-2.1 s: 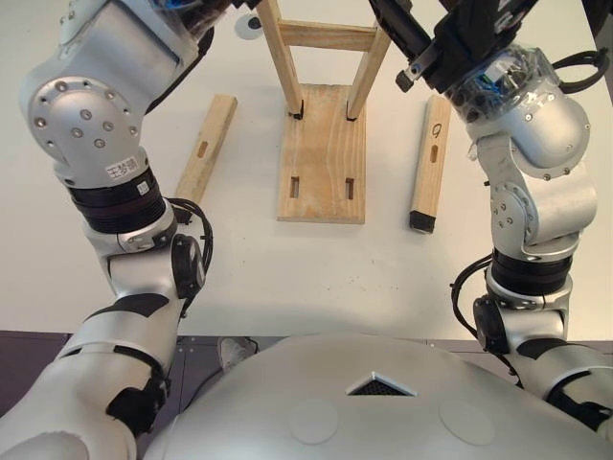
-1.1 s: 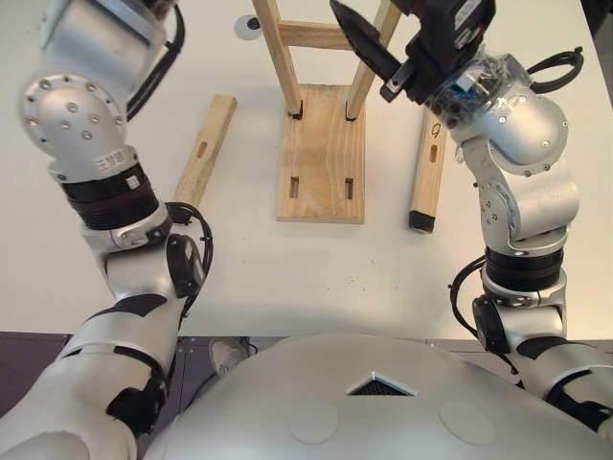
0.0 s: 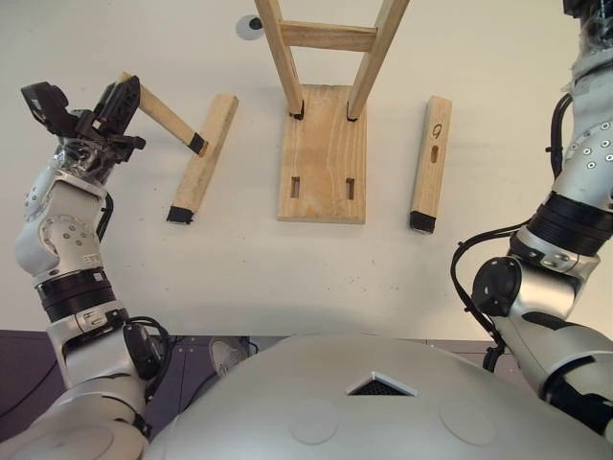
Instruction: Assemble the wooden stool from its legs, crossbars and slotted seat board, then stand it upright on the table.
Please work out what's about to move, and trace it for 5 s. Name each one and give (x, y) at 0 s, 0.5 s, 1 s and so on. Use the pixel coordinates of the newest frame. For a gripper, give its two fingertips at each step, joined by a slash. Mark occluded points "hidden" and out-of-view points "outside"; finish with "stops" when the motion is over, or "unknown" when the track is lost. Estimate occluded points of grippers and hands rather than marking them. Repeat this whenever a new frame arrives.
wooden crossbar with black taped end: (162, 113) (165, 115) (169, 115) (175, 117) (188, 119) (183, 117) (160, 123) (147, 137) hidden hidden hidden
plain slotted wooden leg: (203, 158) (207, 157) (211, 157) (215, 158) (213, 156) (206, 153) (192, 146) (172, 107) (133, 24) hidden (285, 2)
left gripper: (127, 80)/(137, 77) (129, 81)/(138, 78) (132, 81)/(141, 78) (142, 82)/(150, 80) (163, 91)/(176, 90) (168, 106)/(186, 108) (169, 145)/(194, 157) (160, 142)/(186, 155) (123, 59)/(149, 60) outside (287, 0)/(324, 0)

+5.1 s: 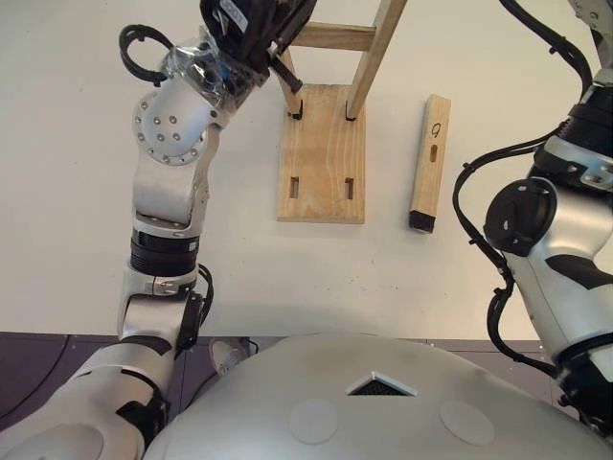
wooden crossbar with black taped end: hidden hidden hidden (420, 3) (368, 80) (339, 115) (331, 131) (326, 144) (321, 156) stops
plain slotted wooden leg: (285, 2) (288, 3) (289, 4) (405, 27) (441, 89) (424, 114) (417, 122) (410, 132) (402, 144) stops
slotted wooden leg marked 9: (430, 164) (430, 164) (430, 164) (430, 164) (430, 164) (430, 164) (430, 164) (430, 164) (430, 164) (436, 164) (443, 164)
left gripper: (287, 0)/(324, 0) (282, 0)/(325, 6) (271, 0)/(325, 13) (216, 31)/(250, 61) (211, 53)/(242, 79) (219, 65)/(250, 89) (229, 79)/(259, 101) (219, 83)/(250, 103) (205, 84)/(237, 103) (188, 98)/(222, 108) (171, 115)/(205, 115)
right gripper: outside outside outside outside (461, 24)/(456, 52) (437, 41)/(434, 70) (419, 61)/(415, 99) (420, 86)/(414, 128) (426, 113)/(416, 155) (436, 142)/(422, 174) (448, 173)/(428, 190)

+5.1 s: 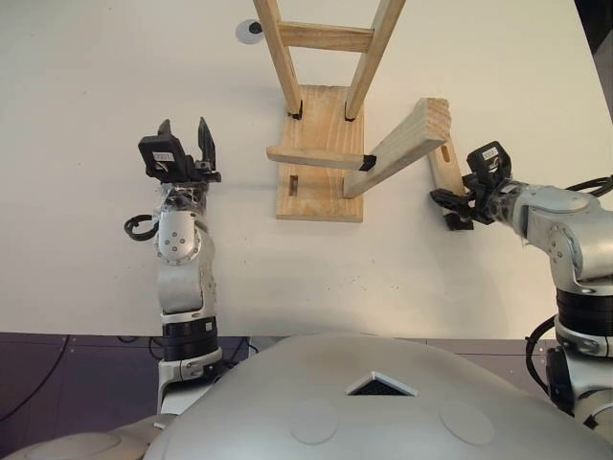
slotted wooden leg marked 9: (444, 164) (509, 24) (446, 22) (415, 23) (320, 16) (249, 38) (230, 81) (211, 125) (223, 132) (239, 132) (253, 133)
slotted wooden seat board with two fitted legs: (322, 137) (322, 137) (322, 137) (322, 137) (322, 137) (322, 138) (322, 140) (323, 141) (323, 144) (327, 144) (334, 144)
left gripper: (168, 119)/(202, 117) (134, 0)/(161, 0) outside outside outside outside outside (208, 109)/(210, 140) (234, 113)/(234, 147) (256, 114)/(258, 152) (272, 113)/(277, 155)
right gripper: (450, 179)/(429, 194) (512, 46)/(490, 52) (437, 13)/(421, 17) (403, 3)/(388, 20) (418, 34)/(422, 80) (420, 66)/(434, 123) (406, 89)/(415, 139) (392, 111)/(395, 156) (385, 118)/(384, 160) (378, 124)/(375, 169) (369, 134)/(367, 183)

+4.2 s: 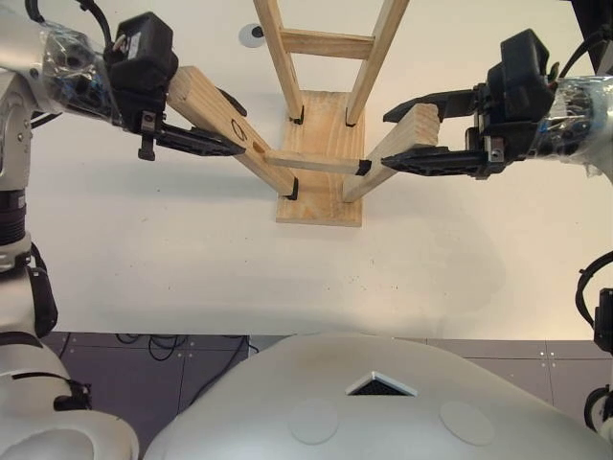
wooden crossbar with black taped end: (318, 162) (324, 163) (330, 164) (331, 160) (329, 157) (316, 159) (293, 147) (270, 124) (268, 122) (272, 126) (275, 128)
plain slotted wooden leg: (395, 151) (400, 153) (405, 155) (407, 152) (405, 149) (389, 156) (347, 163) (292, 165) (291, 166) (303, 166) (312, 167)
slotted wooden leg marked 9: (231, 131) (245, 132) (259, 134) (262, 128) (259, 124) (247, 123) (235, 102) (229, 69) (231, 66) (235, 70) (239, 74)
slotted wooden seat board with two fitted legs: (323, 145) (330, 144) (337, 144) (338, 143) (336, 142) (329, 143) (329, 144) (337, 145) (341, 144) stops
left gripper: (247, 115)/(246, 150) (263, 114)/(266, 153) (278, 113)/(285, 156) (258, 148)/(269, 180) (239, 155)/(248, 166) (251, 154)/(256, 158) (245, 149)/(250, 154) (221, 129)/(228, 133) (242, 143)/(251, 156) (273, 165)/(287, 191) (299, 183)/(317, 217)
right gripper: (383, 119)/(380, 161) (374, 128)/(372, 175) (366, 137)/(363, 189) outside (434, 56)/(422, 65) (392, 100)/(384, 107) (341, 132)/(337, 137) (302, 135)/(300, 141) (332, 132)/(328, 143) (380, 128)/(374, 145) (419, 132)/(411, 153)

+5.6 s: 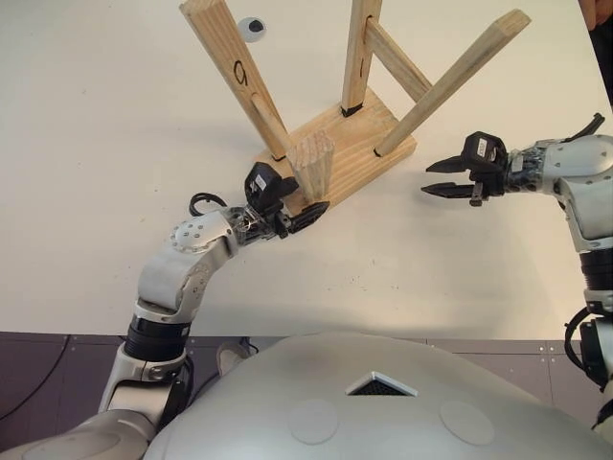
wooden crossbar with black taped end: (275, 128) (261, 102) hidden hidden hidden hidden hidden hidden hidden hidden hidden
plain slotted wooden leg: (312, 167) (283, 128) (227, 109) (243, 86) (262, 73) (279, 61) (288, 56) (289, 56) (287, 56) (283, 48) (279, 38)
slotted wooden leg marked 9: (239, 74) (228, 50) (237, 67) (270, 77) (281, 106) (290, 129) hidden hidden (296, 126) hidden hidden
slotted wooden seat board with two fitted legs: (344, 142) (342, 137) (343, 167) (353, 180) (351, 176) (350, 171) (358, 165) (358, 165) (354, 166) (352, 152) (357, 117)
left gripper: (299, 182)/(329, 203) (297, 172)/(315, 181) (280, 189)/(289, 204) (287, 188)/(297, 207) (286, 162)/(295, 173) (275, 131)/(284, 136) (230, 84)/(238, 83) (237, 140)/(247, 164) (259, 168)/(269, 195) (260, 154)/(269, 176) (246, 113)/(251, 122)
right gripper: (425, 170)/(420, 189) (432, 160)/(425, 179) (418, 163)/(414, 190) (397, 176)/(388, 195) (395, 160)/(386, 167) (398, 144)/(389, 141) (423, 128)/(416, 121) (449, 145)/(450, 149) (425, 176)/(414, 198) (425, 171)/(414, 192) (447, 147)/(442, 157)

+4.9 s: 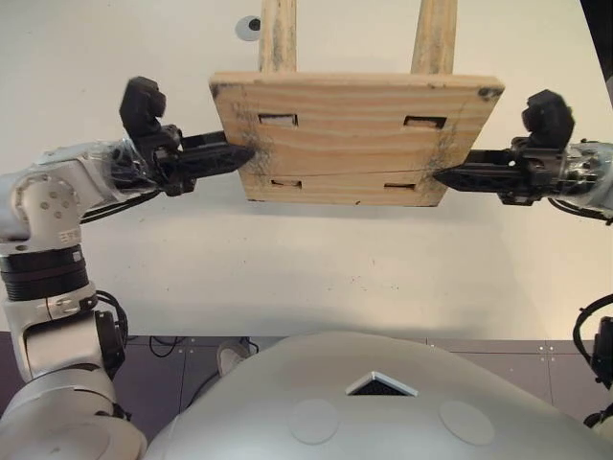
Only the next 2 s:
plain slotted wooden leg: (279, 38) hidden hidden hidden (274, 19)
slotted wooden leg marked 9: hidden (288, 77) (277, 62) (268, 68) (267, 56)
slotted wooden seat board with two fitted legs: (354, 132) (369, 57) (353, 13) (365, 22) (395, 38)
left gripper: (249, 136)/(256, 152) (233, 19)/(233, 0) outside outside outside
right gripper: (441, 158)/(432, 175) (474, 102)/(480, 84) (453, 14)/(462, 0) (443, 0)/(450, 0) outside

